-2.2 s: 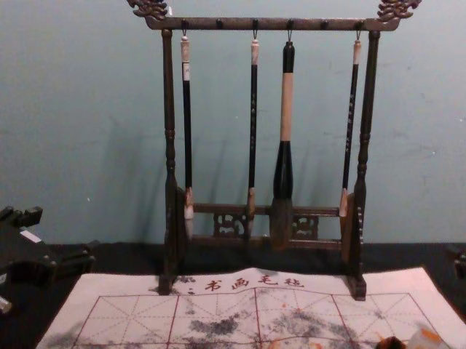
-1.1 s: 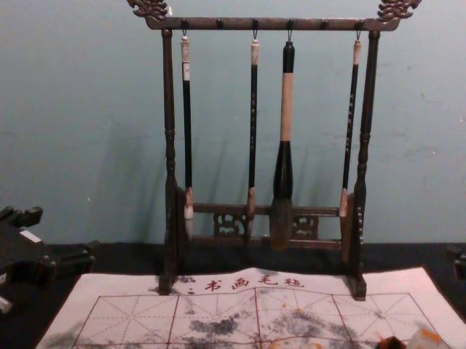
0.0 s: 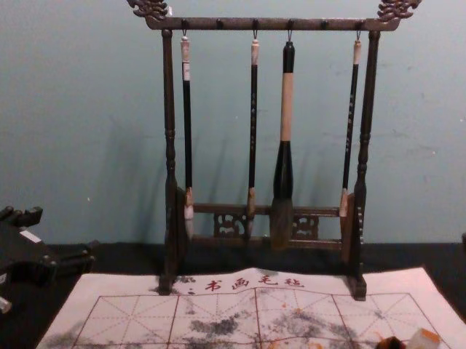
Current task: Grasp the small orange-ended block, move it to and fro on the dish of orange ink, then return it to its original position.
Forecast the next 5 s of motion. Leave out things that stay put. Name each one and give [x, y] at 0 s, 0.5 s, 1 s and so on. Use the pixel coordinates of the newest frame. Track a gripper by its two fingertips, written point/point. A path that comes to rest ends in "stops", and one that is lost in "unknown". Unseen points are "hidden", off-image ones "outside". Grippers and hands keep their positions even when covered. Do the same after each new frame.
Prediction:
right gripper: [463, 238]/[465, 265] outside outside [457, 311]/[463, 348] [447, 309]/[450, 348] [435, 309]/[434, 348] [430, 310]/[427, 348] [430, 310]/[426, 348] [426, 315]/[420, 346] [423, 321]/[413, 343] [424, 325]/[419, 339]

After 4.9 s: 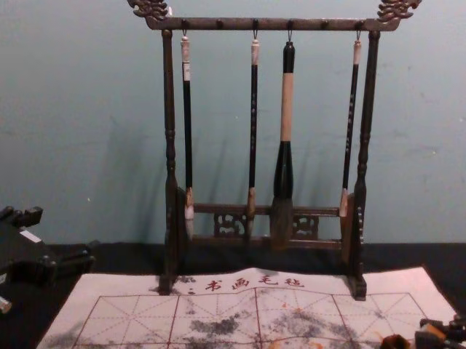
small orange-ended block: [424, 341] [424, 341] [424, 340] [424, 340] [430, 327] [435, 297] [397, 310] [359, 324] [321, 338] [304, 345] [287, 343]
right gripper: [424, 325]/[419, 339] [423, 324]/[418, 338] [423, 323]/[418, 337] [422, 321]/[417, 337] [440, 297]/[435, 314] [447, 270]/[442, 286] [405, 285]/[401, 303] [363, 300]/[360, 320] [320, 315]/[320, 337] [298, 330]/[298, 348] [281, 328]/[281, 347]

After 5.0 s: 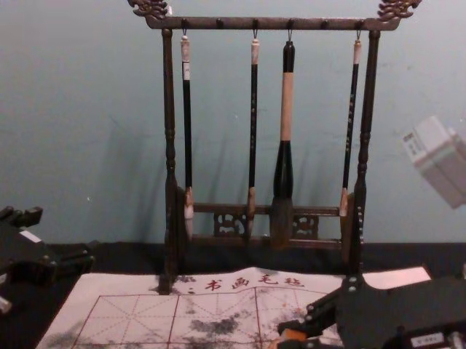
small orange-ended block: [287, 343] [280, 342] [286, 337] [301, 340] [281, 344] [267, 341] [281, 341] [296, 342] [299, 341] [296, 339] [292, 337]
right gripper: [281, 328]/[281, 347] [274, 325]/[272, 343] [284, 313]/[282, 332] [296, 319]/[295, 338] [275, 329]/[273, 348] [261, 320]/[258, 339] [276, 321]/[273, 340] [290, 323]/[288, 341] [295, 322]/[293, 340] [295, 318]/[293, 337] [294, 315]/[292, 334]

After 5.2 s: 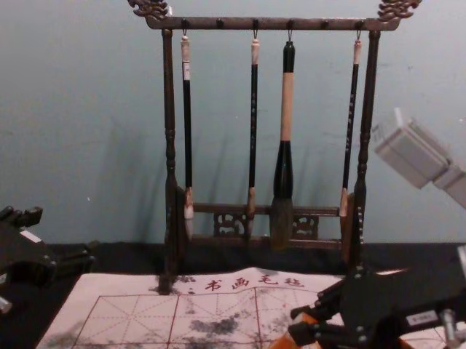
small orange-ended block: [291, 337] [294, 341] [293, 343] [285, 339] [323, 326] [372, 310] [420, 294] [428, 315] [427, 325] [425, 330] [425, 335]
right gripper: [294, 313]/[292, 333] [291, 324]/[289, 343] [288, 327]/[286, 345] [284, 319]/[282, 338] [325, 304]/[322, 322] [377, 287]/[374, 303] [430, 270]/[425, 285] [437, 287]/[434, 305] [435, 296]/[433, 314] [430, 304]/[427, 321] [426, 314]/[423, 331]

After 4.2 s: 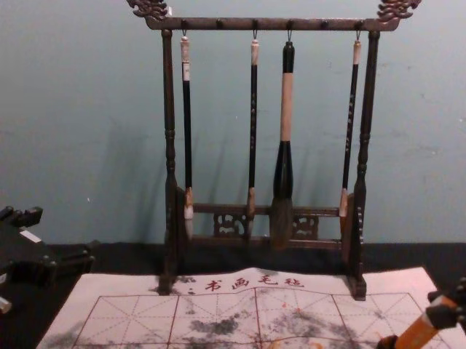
small orange-ended block: [424, 327] [425, 332] [426, 337] [426, 340] stops
right gripper: [432, 297]/[430, 316] [428, 308]/[426, 325] [425, 318]/[422, 334] [421, 327]/[418, 342] [418, 328]/[415, 342] [417, 328]/[414, 342] [417, 327]/[413, 345] [417, 320]/[411, 348] [421, 311]/[409, 348] [419, 289]/[402, 342] [447, 244]/[440, 293]

